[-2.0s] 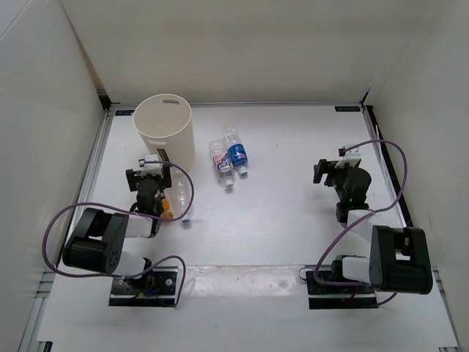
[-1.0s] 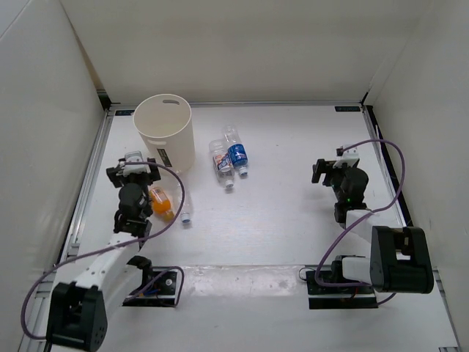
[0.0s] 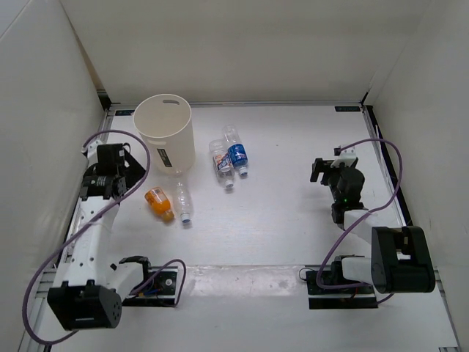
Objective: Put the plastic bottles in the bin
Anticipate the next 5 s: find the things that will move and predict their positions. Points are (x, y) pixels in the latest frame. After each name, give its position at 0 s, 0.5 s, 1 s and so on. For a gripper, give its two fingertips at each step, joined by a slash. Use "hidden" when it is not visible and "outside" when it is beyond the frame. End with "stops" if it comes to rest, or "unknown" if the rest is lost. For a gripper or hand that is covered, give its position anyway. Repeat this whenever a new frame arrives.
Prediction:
orange bottle: (160, 205) (160, 205) (159, 204) (136, 176) (118, 145) (128, 116) (158, 103) (168, 128) hidden hidden hidden
robot's left gripper: (117, 191)/(138, 173) (144, 207)/(160, 189) (154, 207)/(161, 199) (119, 173)/(131, 160) (98, 151)/(112, 137) (109, 83)/(124, 72) (148, 99)/(163, 93) (144, 101)/(167, 93) (73, 66)/(107, 55) (119, 127)/(147, 120) (155, 170)/(179, 166)

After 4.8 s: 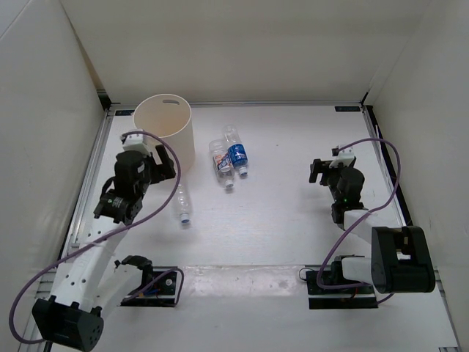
clear unlabelled bottle: (182, 199) (182, 199) (182, 201) (182, 204) (182, 206) (198, 162) (197, 115) (154, 79) (151, 85) hidden hidden
robot's left gripper: (146, 165)/(171, 160) (170, 186)/(193, 181) (177, 185)/(199, 180) (175, 192)/(197, 186) (178, 198)/(194, 194) (200, 184)/(215, 188) (203, 100)/(220, 109) (145, 72)/(165, 70) (142, 83)/(159, 78) (151, 106)/(168, 100) (138, 107)/(162, 98)

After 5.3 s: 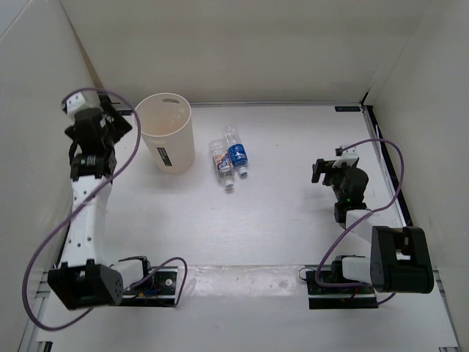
clear bottle with blue label: (236, 150) (236, 150) (236, 150) (236, 150) (236, 150) (236, 150) (240, 142) (245, 133) (226, 88) (189, 79) (161, 89)
robot's left gripper: (99, 136)/(121, 120) (105, 184)/(125, 168) (116, 188)/(135, 172) (119, 178)/(139, 164) (125, 181)/(144, 167) (124, 183)/(142, 168) (124, 184)/(142, 169) (126, 187)/(143, 172) (128, 189)/(145, 174) (129, 190)/(147, 176) (130, 190)/(148, 176)
robot's right gripper: (314, 164)/(337, 163) (288, 125)/(310, 116) (251, 162)/(266, 150) (237, 152)/(250, 142) (233, 149)/(248, 142) (234, 160)/(249, 154) (239, 164)/(250, 158) (245, 156)/(257, 151) (222, 101)/(235, 95) (182, 101)/(189, 88) (165, 113)/(170, 97)

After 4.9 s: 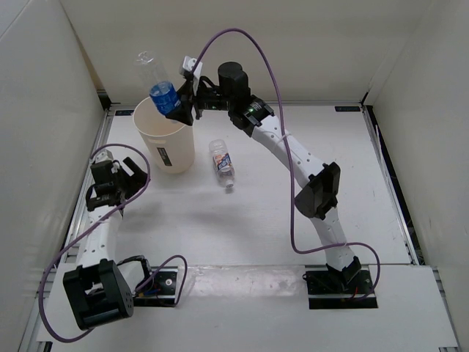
clear bottle with blue label: (160, 89) (163, 91) (165, 94) (161, 100) hidden hidden hidden hidden hidden hidden hidden
clear bottle with white, orange and blue label: (222, 164) (222, 164) (222, 164) (222, 164) (222, 164) (222, 164) (222, 164) (222, 164) (222, 164) (218, 165) (232, 149)
robot's left gripper: (129, 190)/(147, 176) (130, 199)/(150, 187) (129, 201)/(149, 190) (129, 201)/(149, 190) (129, 201)/(149, 190) (129, 201)/(149, 190) (131, 201)/(151, 190) (132, 200)/(152, 190) (131, 204)/(152, 195) stops
robot's right gripper: (165, 115)/(170, 99) (165, 110)/(171, 95) (169, 118)/(174, 104) (168, 120)/(174, 104) (167, 121)/(174, 104) (167, 119)/(174, 102) (198, 94)/(217, 87) (215, 136)/(232, 131) (214, 164)/(230, 158) (216, 174)/(227, 169) (228, 160)/(241, 154)

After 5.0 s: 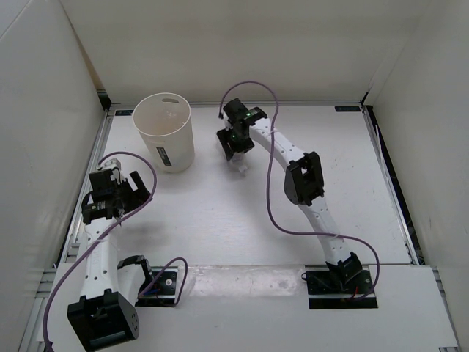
clear bottle with white, orange and blue label: (232, 153) (221, 80) (162, 75) (155, 96) (155, 104) (157, 124) stops
robot's left gripper: (128, 205)/(150, 195) (129, 205)/(150, 195) (128, 203)/(150, 193) (129, 204)/(150, 194) (129, 206)/(151, 196) (129, 207)/(151, 196) (130, 206)/(152, 197) (129, 207)/(151, 198) (128, 201)/(150, 193) (128, 196)/(150, 188) (121, 178)/(142, 169)
robot's right gripper: (228, 159)/(242, 154) (214, 67)/(232, 64) (152, 99)/(162, 84) (156, 115)/(165, 101) (158, 119)/(168, 104) (158, 118)/(169, 103) (159, 86)/(177, 68) (258, 93)/(280, 92) (305, 141)/(330, 140) (318, 180)/(343, 178) (311, 182)/(334, 179)

